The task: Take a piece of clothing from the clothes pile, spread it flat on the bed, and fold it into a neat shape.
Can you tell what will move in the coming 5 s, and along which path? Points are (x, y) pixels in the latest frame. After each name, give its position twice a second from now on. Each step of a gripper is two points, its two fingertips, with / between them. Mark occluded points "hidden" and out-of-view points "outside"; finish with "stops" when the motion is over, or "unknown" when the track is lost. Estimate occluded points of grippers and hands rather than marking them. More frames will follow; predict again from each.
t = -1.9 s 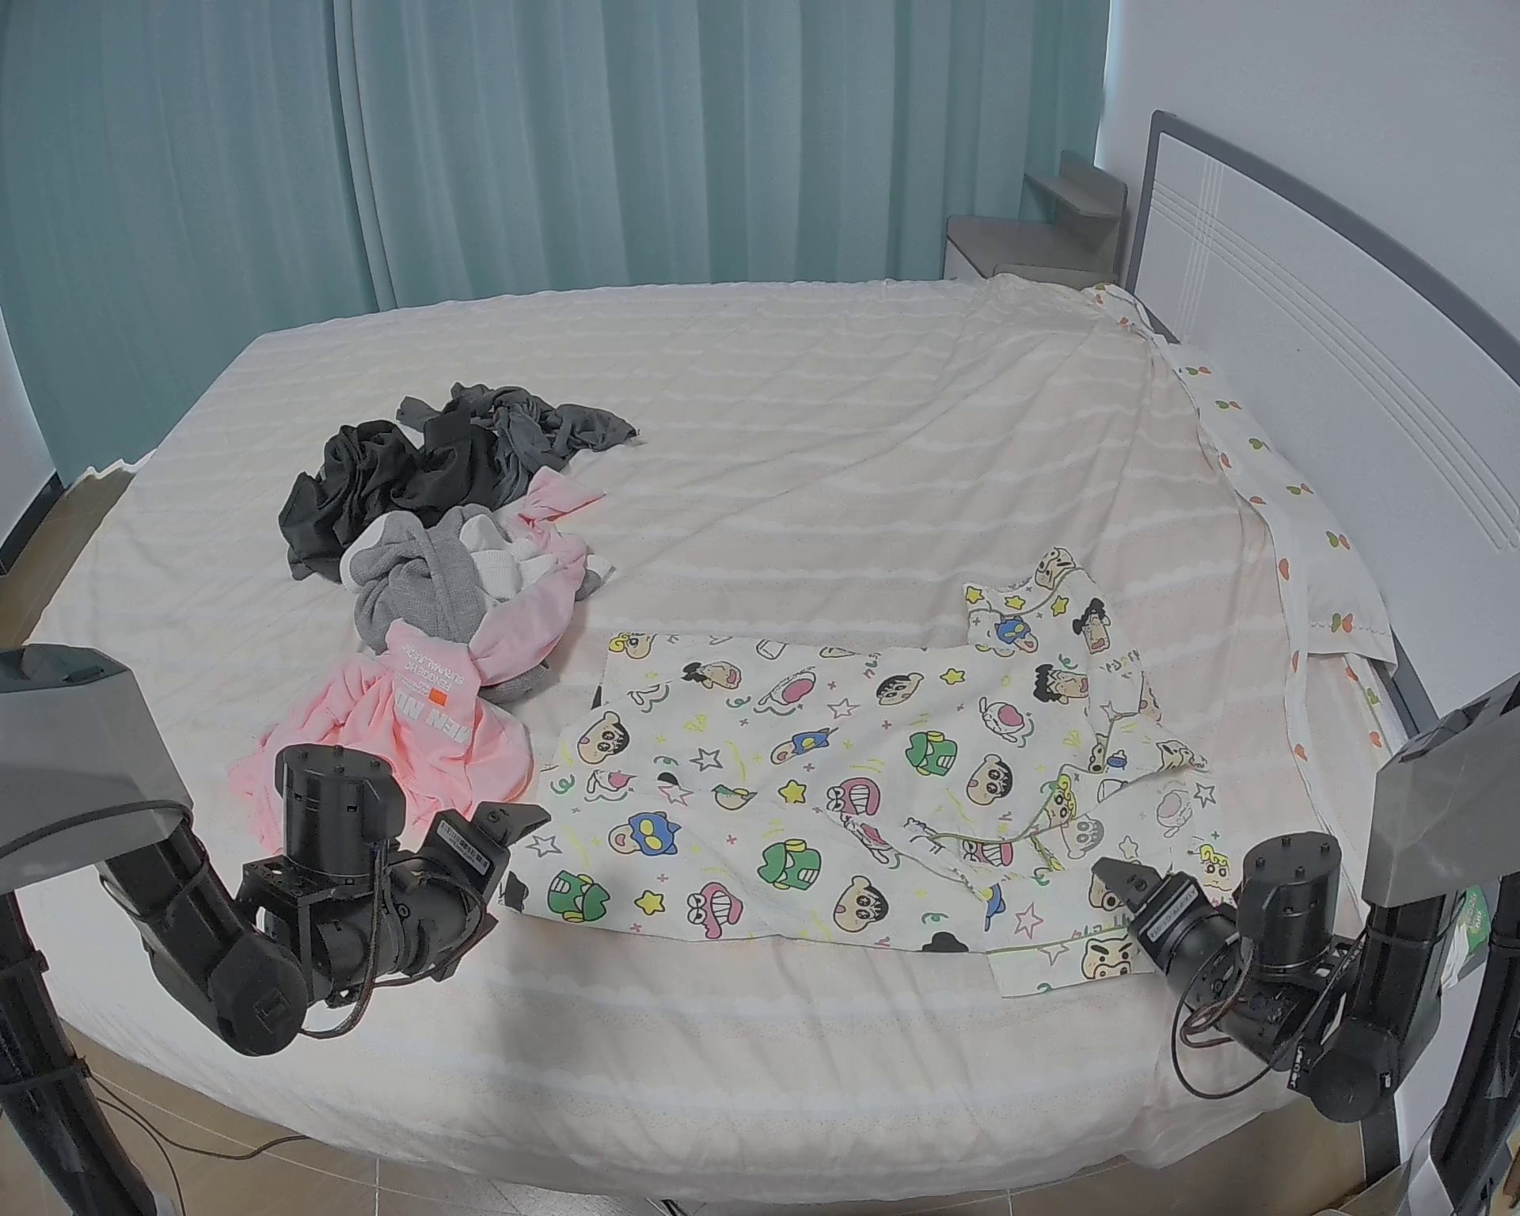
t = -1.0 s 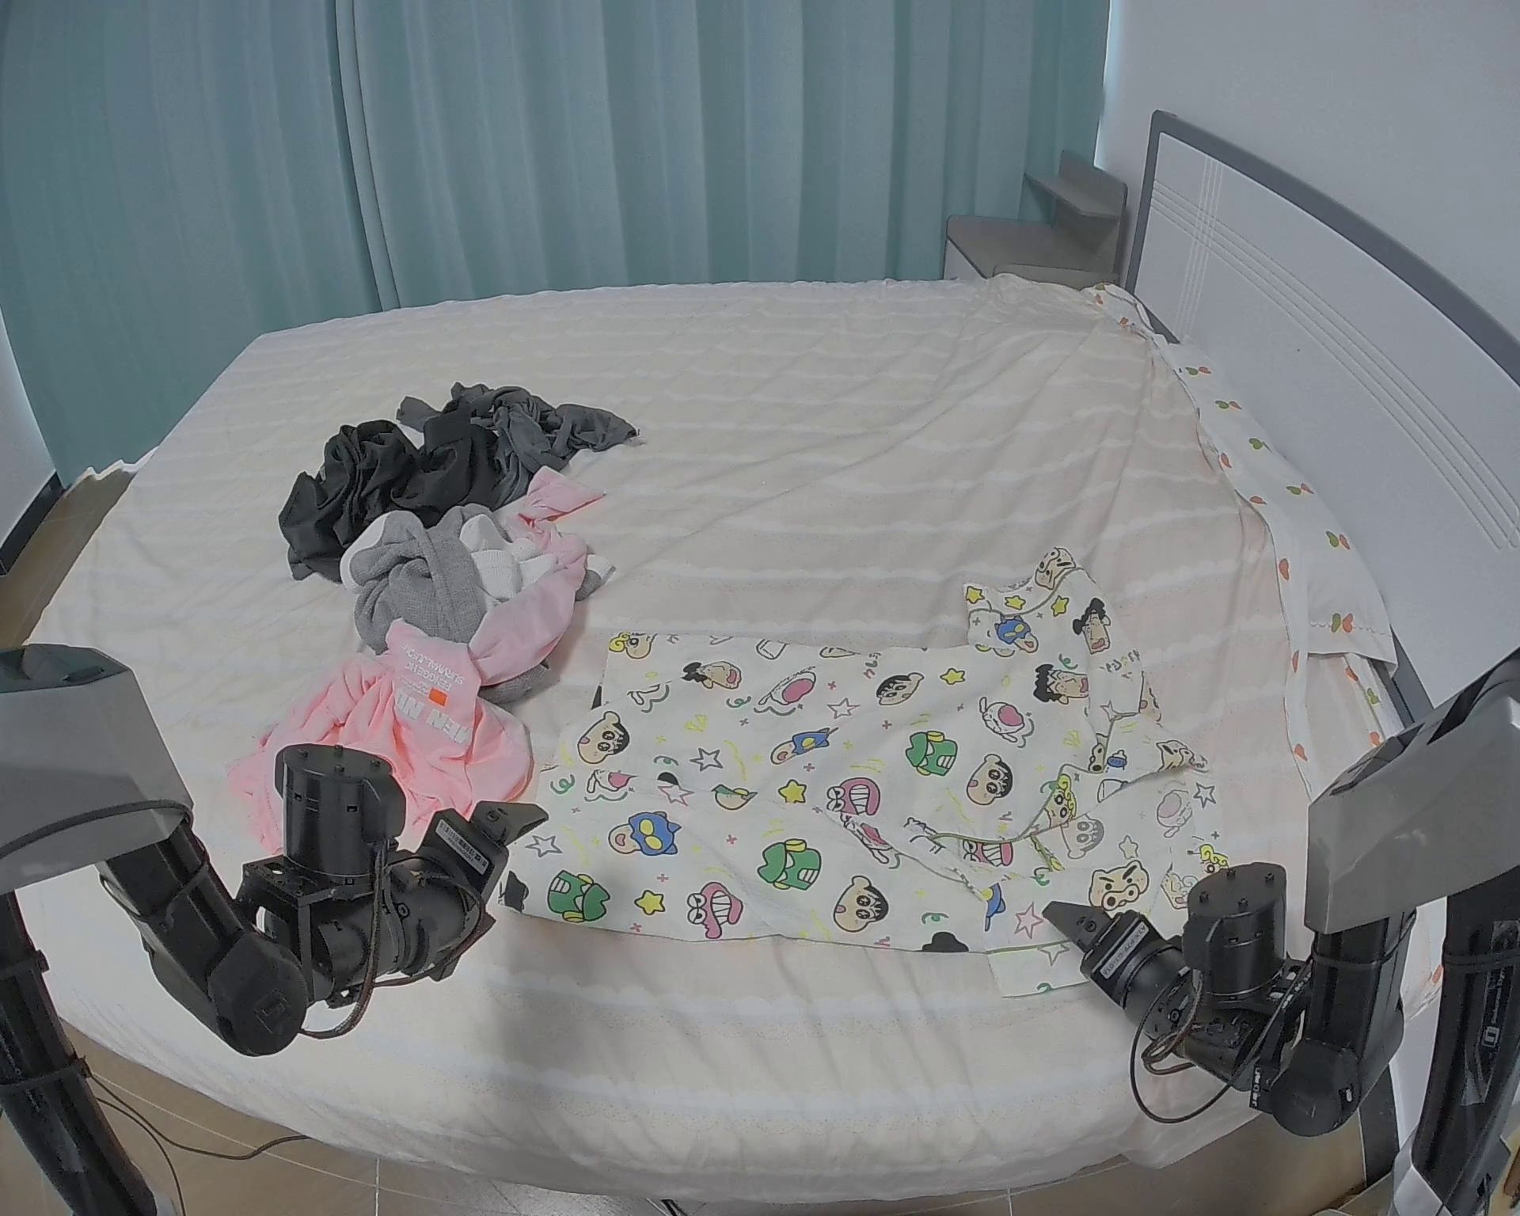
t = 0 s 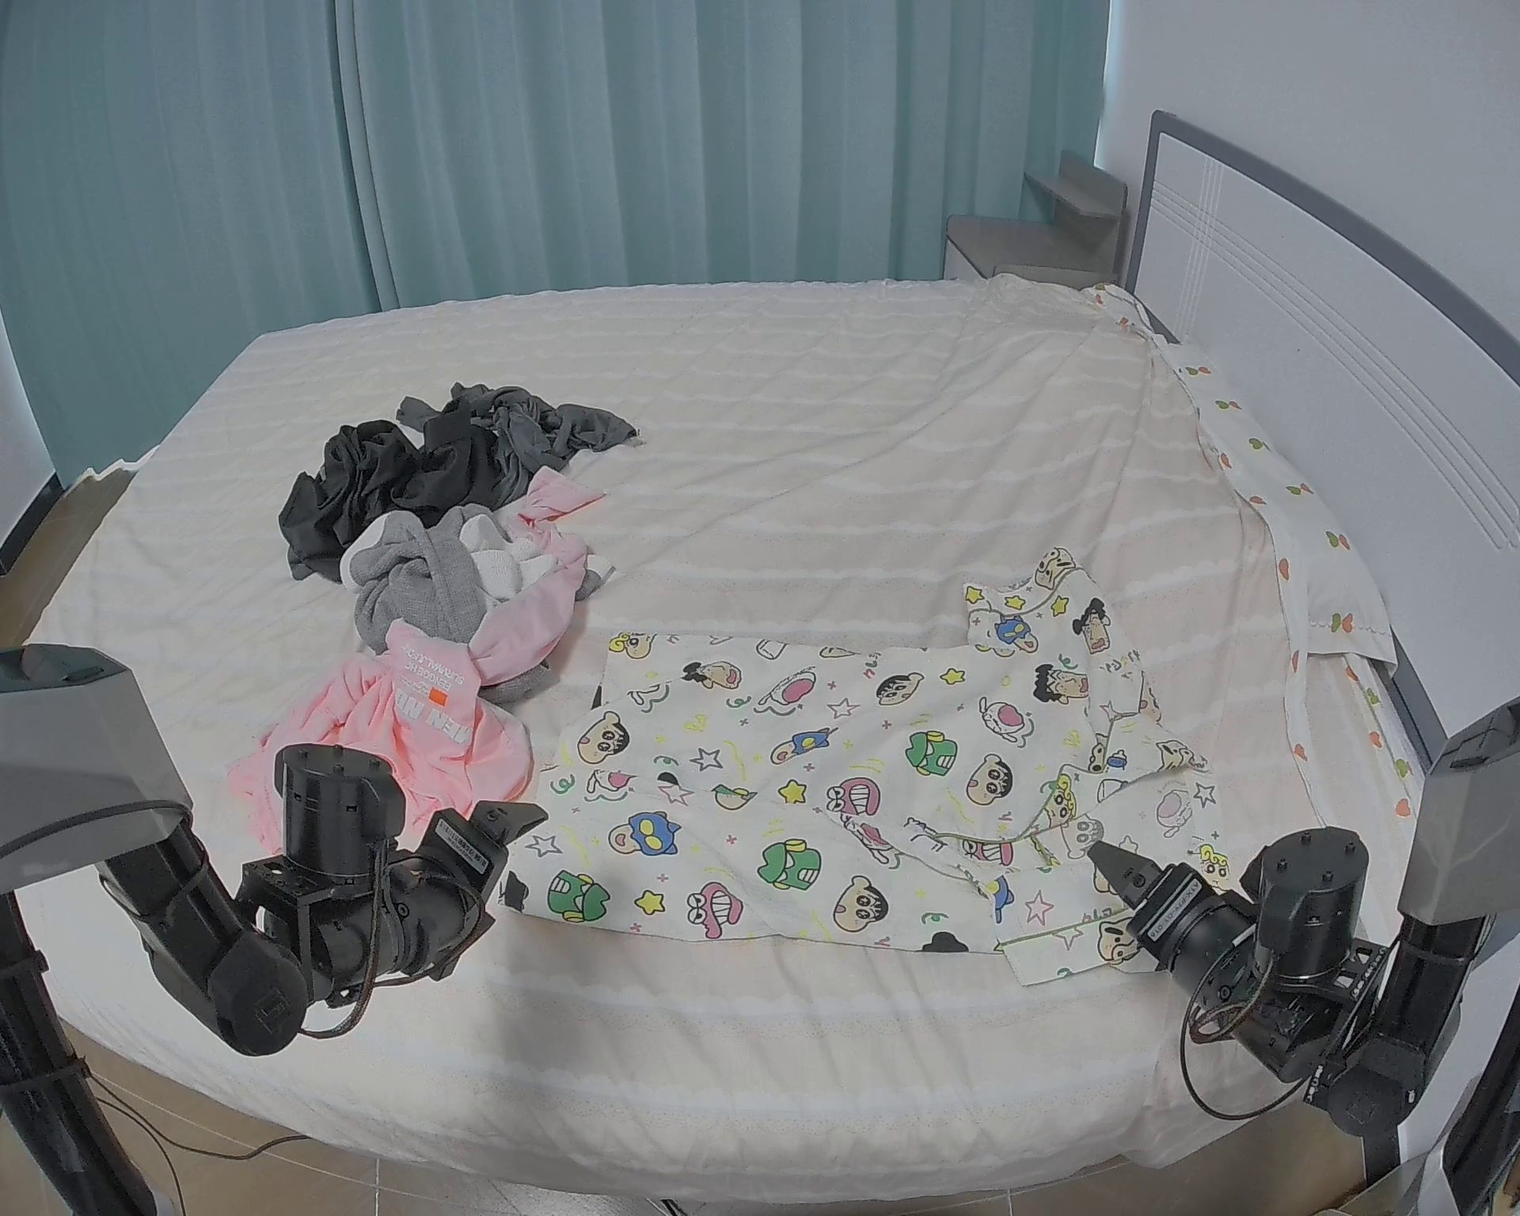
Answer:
white cartoon-print shirt: (881, 793) (881, 793) (881, 796) (880, 814) (876, 860) (854, 884) (821, 892) (807, 895) stops
robot's left gripper: (488, 913)/(536, 814) (488, 913)/(536, 814) (478, 884)/(522, 783) (493, 864)/(534, 762) (511, 874)/(555, 774) (514, 877)/(559, 778) (498, 853)/(564, 771) (468, 725)/(555, 670) (476, 698)/(561, 656) (493, 738)/(570, 691) (521, 738)/(594, 685)
robot's right gripper: (1099, 840)/(1162, 906) (1077, 833)/(1137, 896) (1098, 839)/(1156, 902) (1117, 771)/(1169, 837) (1121, 766)/(1172, 834) (1120, 769)/(1172, 836) (1119, 770)/(1171, 837) (1108, 784)/(1162, 848) (1088, 812)/(1147, 870) (1076, 834)/(1139, 887) (1074, 836)/(1138, 889)

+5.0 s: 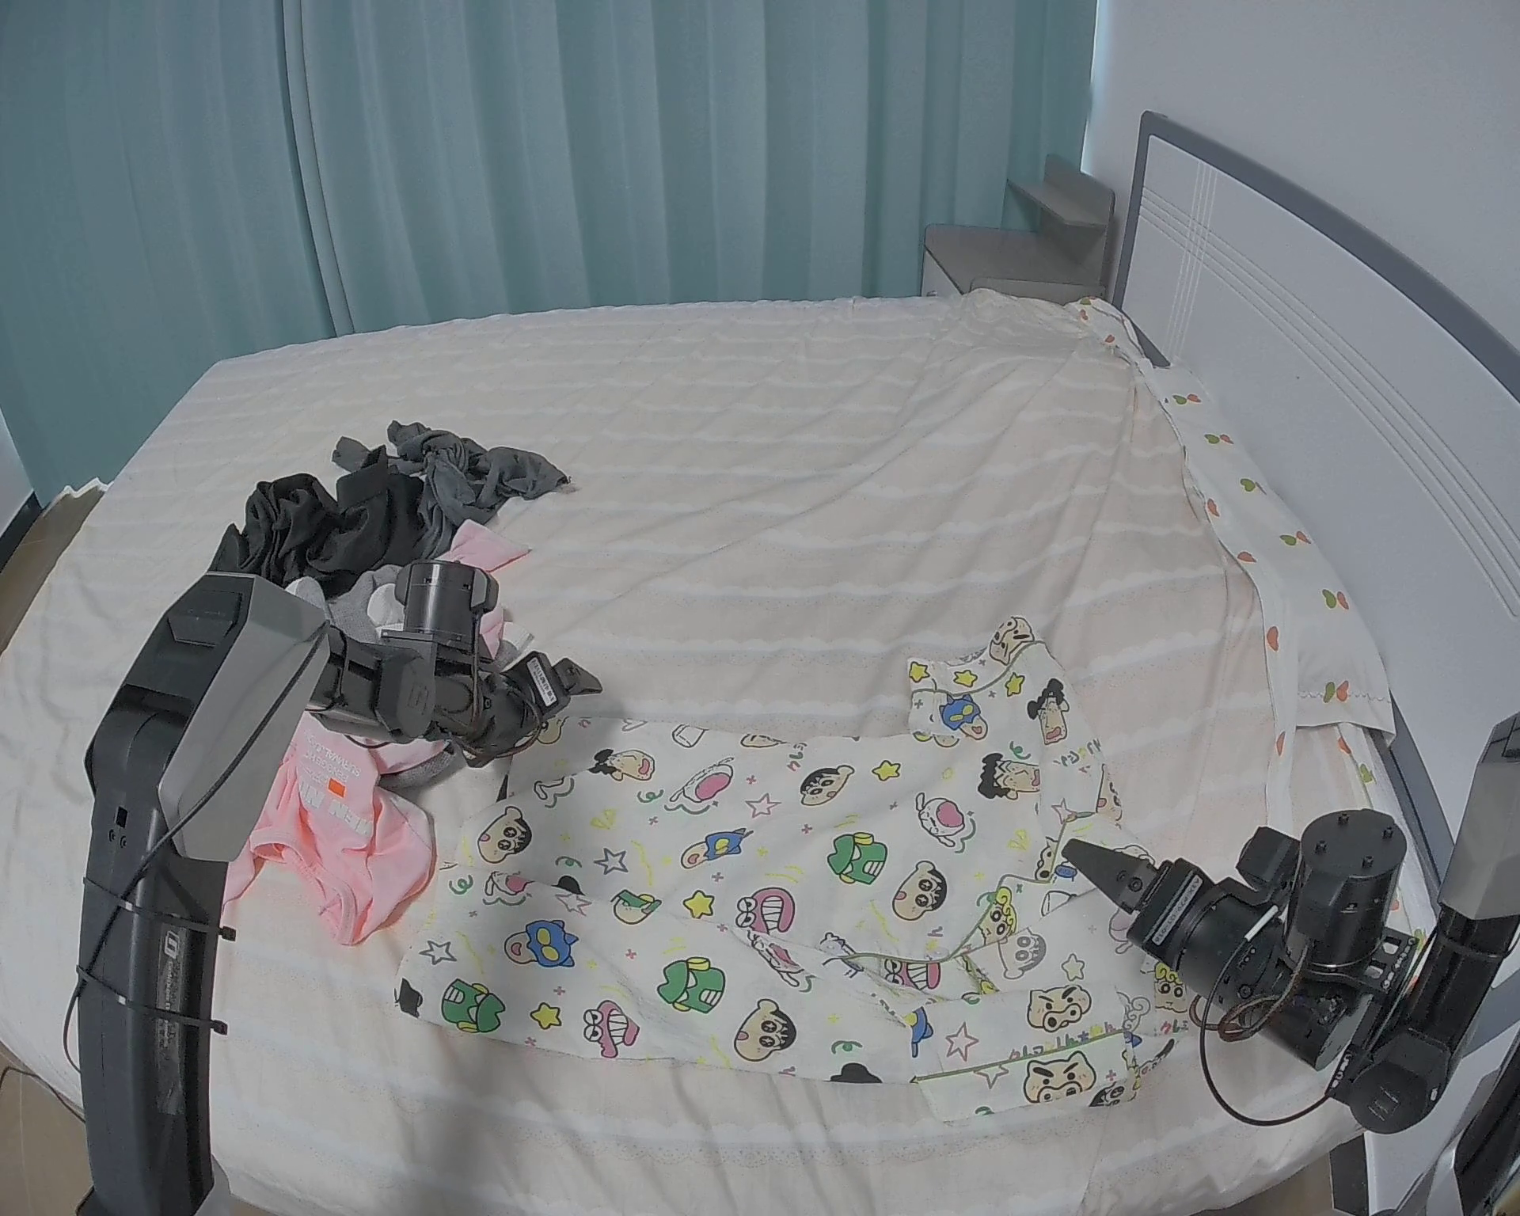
white cartoon-print shirt: (807, 895) (805, 893) (802, 890) (799, 885) (798, 886) (798, 888) (798, 886) (801, 875) (803, 864) (799, 883) (801, 913)
robot's left gripper: (521, 738)/(594, 685) (551, 720)/(556, 717) (523, 690)/(527, 687) (514, 666)/(518, 663) (536, 679)/(541, 676) (543, 679)/(547, 676) (540, 669)/(544, 666) (519, 634)/(523, 631) (504, 622)/(508, 619) (496, 641)/(500, 638) (489, 698)/(493, 695)
robot's right gripper: (1074, 836)/(1138, 889) (1078, 825)/(1143, 877) (1093, 716)/(1166, 756) (1029, 643)/(1104, 670) (1019, 682)/(1093, 693) (977, 682)/(1050, 690) (1023, 678)/(1026, 679) (1035, 640)/(1038, 640) (1052, 627)/(1055, 628) (1058, 688)/(1061, 688) (1074, 787)/(1076, 787)

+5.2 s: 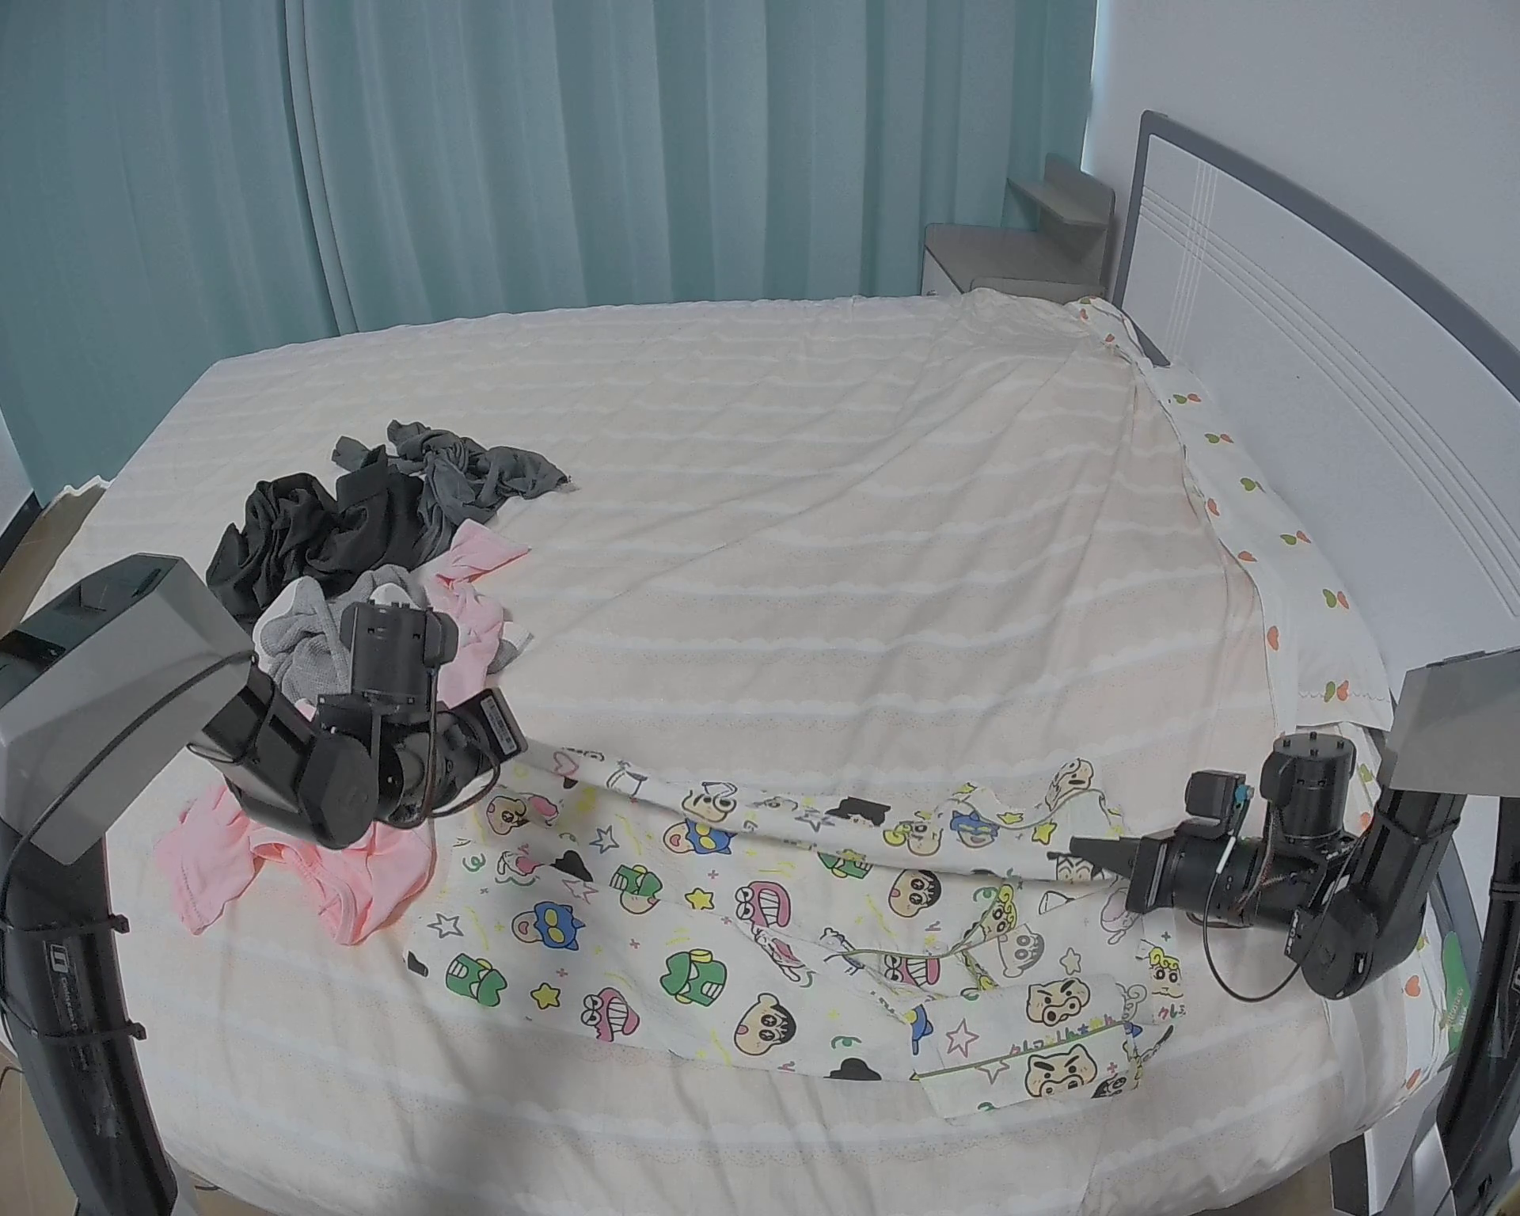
robot's left gripper: (488, 743)/(493, 741) (494, 834)/(499, 832) (492, 850)/(497, 848) (445, 853)/(532, 815) (411, 816)/(486, 756) (408, 832)/(443, 742) (405, 860)/(430, 778) (422, 920)/(450, 840) stops
robot's right gripper: (1072, 839)/(1075, 839) (1069, 949)/(1071, 947) (1072, 980)/(1076, 979) (1070, 981)/(1134, 949) (1128, 935)/(1187, 911) (1100, 799)/(1150, 800) (1058, 812)/(1109, 828) (1053, 864)/(1107, 882) (1047, 888)/(1103, 900) (1076, 846)/(1133, 861) (1090, 821)/(1153, 838)

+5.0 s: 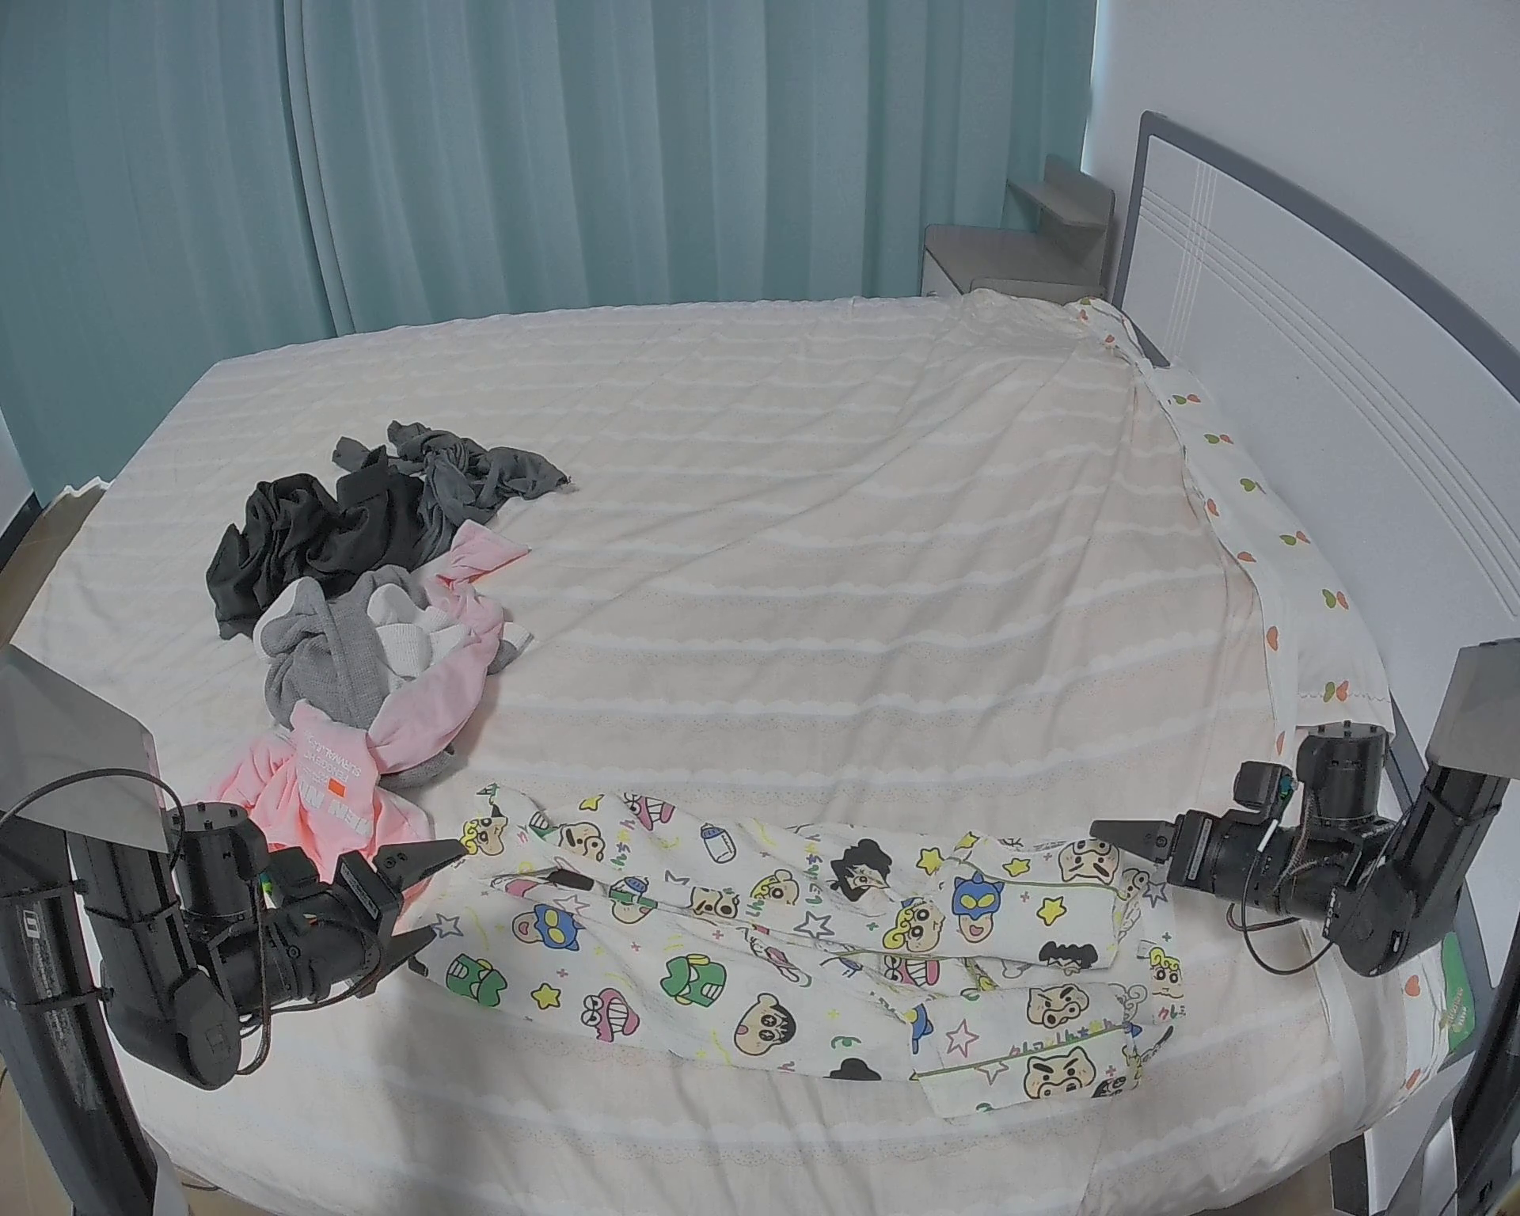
robot's left gripper: (426, 927)/(454, 848) (426, 931)/(458, 856) (427, 933)/(459, 859) (427, 933)/(459, 859) (427, 934)/(459, 860) (426, 932)/(459, 859) (426, 932)/(459, 858) (422, 927)/(465, 865) (415, 870)/(469, 823) (409, 847)/(483, 801) (439, 838)/(523, 806)
robot's right gripper: (1090, 821)/(1153, 838) (1051, 783)/(1127, 789) (1035, 830)/(1113, 828) (1074, 838)/(1077, 838) (1060, 807)/(1063, 806) (1048, 800)/(1052, 799) (1052, 809)/(1065, 805) (1083, 777)/(1157, 797) (1148, 783)/(1189, 842) (1125, 834)/(1171, 890) (1108, 855)/(1156, 907)

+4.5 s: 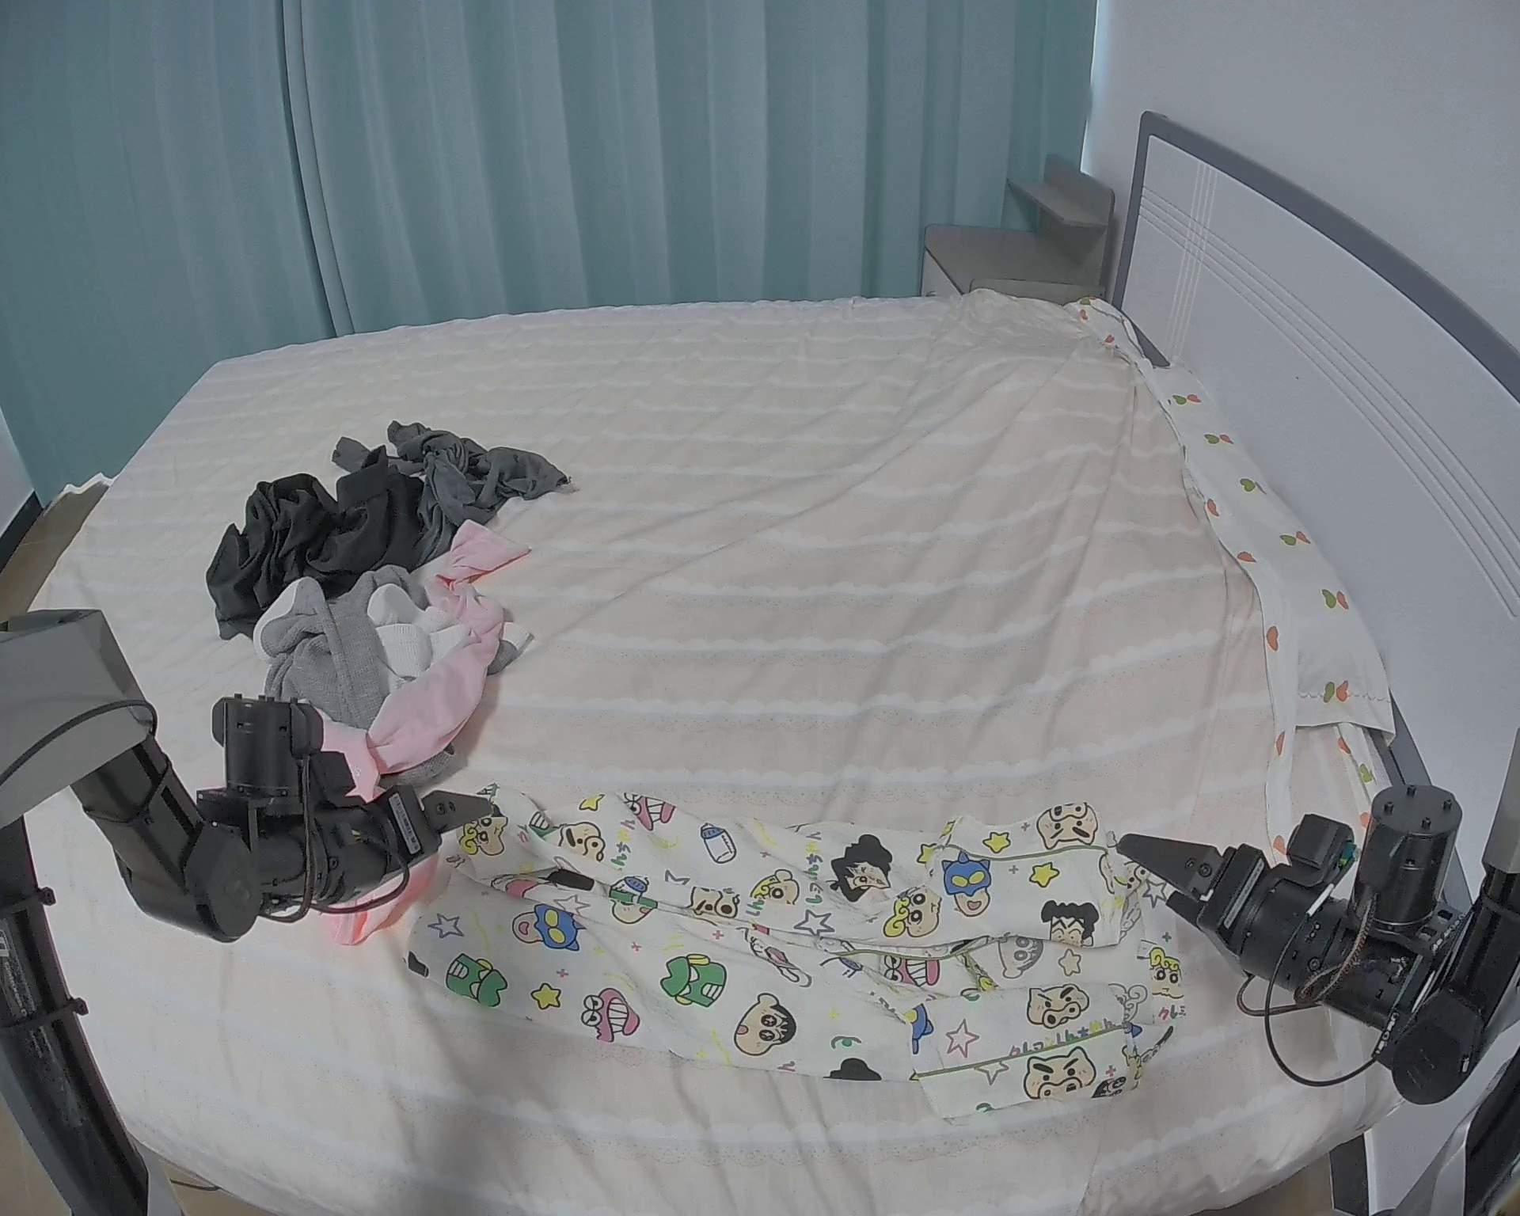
white cartoon-print shirt: (805, 940) (805, 940) (805, 940) (805, 940) (805, 940) (807, 940) (806, 940) (798, 938) (772, 926) (734, 917) (670, 900)
robot's left gripper: (409, 847)/(483, 801) (439, 838)/(523, 806) (438, 864)/(525, 846) (454, 879)/(538, 858) (475, 881)/(558, 857) (520, 875)/(526, 874) (511, 871)/(515, 869) (483, 858)/(488, 856) (445, 831)/(450, 828) (401, 799)/(405, 796) (328, 752)/(331, 749)
robot's right gripper: (1125, 834)/(1171, 890) (1108, 855)/(1156, 907) stops

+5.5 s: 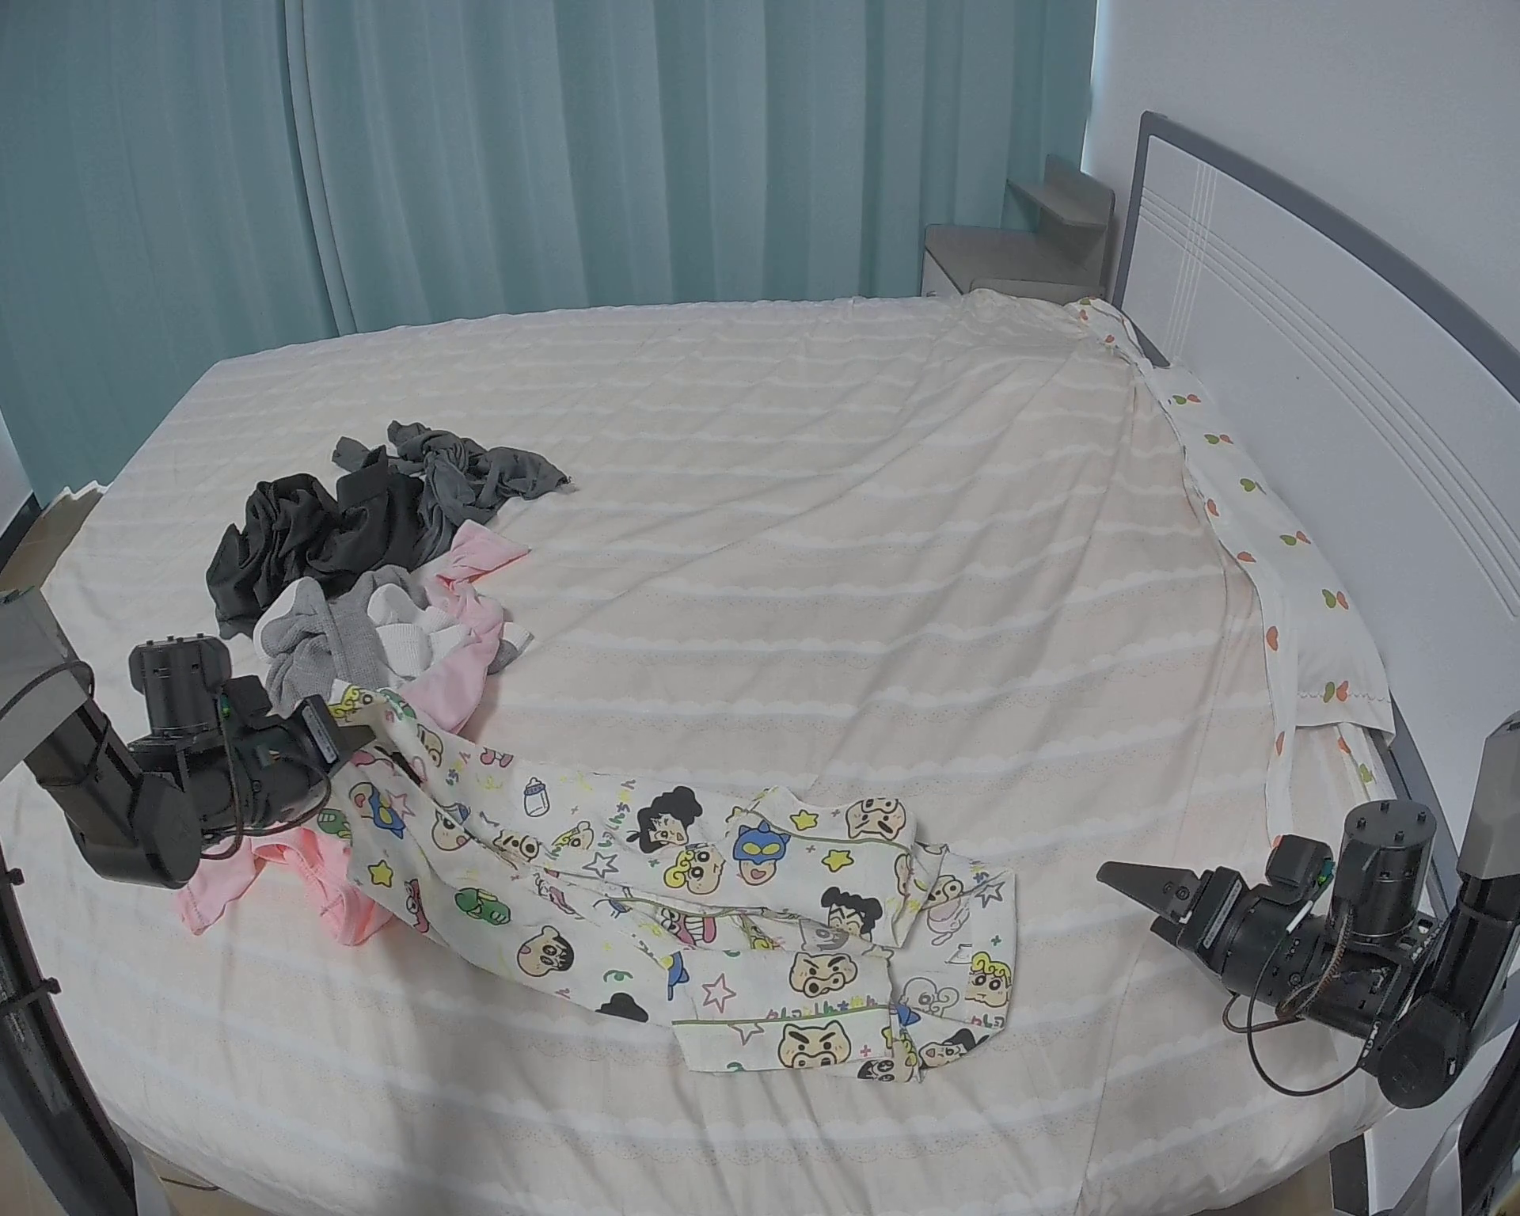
white cartoon-print shirt: (670, 900) (734, 914) (798, 914) (815, 907) (814, 913) stops
robot's left gripper: (370, 736)/(374, 732) (578, 751)/(584, 748) (818, 767)/(826, 764) (911, 739)/(919, 736) (858, 739)/(979, 680) (688, 788)/(794, 727) (515, 894)/(570, 826) (522, 991)/(576, 928) stops
robot's right gripper: (1107, 859)/(1156, 913) (1109, 858)/(1158, 912) (1109, 858)/(1158, 912) (1111, 857)/(1161, 911) (1111, 857)/(1160, 911) (1099, 860)/(1150, 911) (951, 891)/(1025, 910) (847, 990)/(941, 980) (829, 993)/(924, 980) (836, 975)/(935, 960) (913, 960)/(917, 959)

